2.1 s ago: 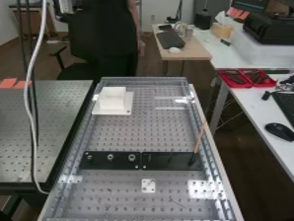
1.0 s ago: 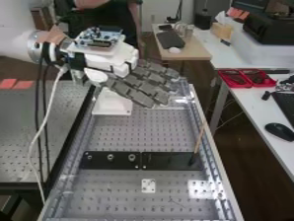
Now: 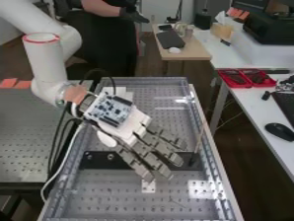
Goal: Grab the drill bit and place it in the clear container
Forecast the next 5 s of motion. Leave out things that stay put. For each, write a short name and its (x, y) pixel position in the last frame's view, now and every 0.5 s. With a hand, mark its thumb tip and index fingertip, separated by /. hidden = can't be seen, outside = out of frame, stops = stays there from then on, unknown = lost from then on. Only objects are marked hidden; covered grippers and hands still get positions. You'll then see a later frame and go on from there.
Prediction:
white and grey robot hand: (154, 136)/(186, 146) (158, 138)/(184, 142) (162, 140)/(182, 139) (166, 142)/(181, 135) (167, 145)/(181, 137) (168, 147)/(182, 140) (168, 149)/(182, 142) (169, 151)/(183, 144) (169, 151)/(181, 147) (170, 152)/(180, 149) (170, 152)/(179, 149)
black-gloved human hand: (140, 16)/(149, 21) (141, 17)/(151, 22) (143, 19)/(153, 23) (145, 20)/(155, 24) (146, 22)/(155, 25) (146, 24)/(156, 27) (147, 26)/(157, 28) (148, 28)/(157, 30) stops

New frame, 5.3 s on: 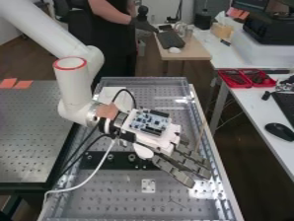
thin dark drill bit: hidden hidden (167, 108) (166, 101) (164, 90) (161, 79) (162, 82) (163, 89) (164, 95) (166, 97) (167, 98)
white and grey robot hand: (170, 152)/(179, 150) (170, 141)/(179, 139) (167, 115)/(175, 113) (163, 95)/(170, 94) (161, 86)/(168, 84) (159, 77)/(166, 75) (160, 80)/(168, 78) (161, 86)/(171, 83) (161, 89)/(175, 85) (156, 81)/(179, 72) (149, 66)/(182, 48)
black-gloved human hand: (149, 28)/(158, 31) (149, 19)/(158, 18) outside outside outside (147, 11)/(157, 10) (147, 12)/(157, 12) (147, 13)/(157, 14) (147, 14)/(157, 16) outside outside

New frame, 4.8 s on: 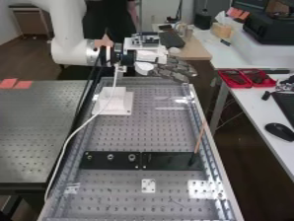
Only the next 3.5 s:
white and grey robot hand: (154, 75)/(182, 65) (143, 58)/(187, 33) (141, 55)/(189, 28) stops

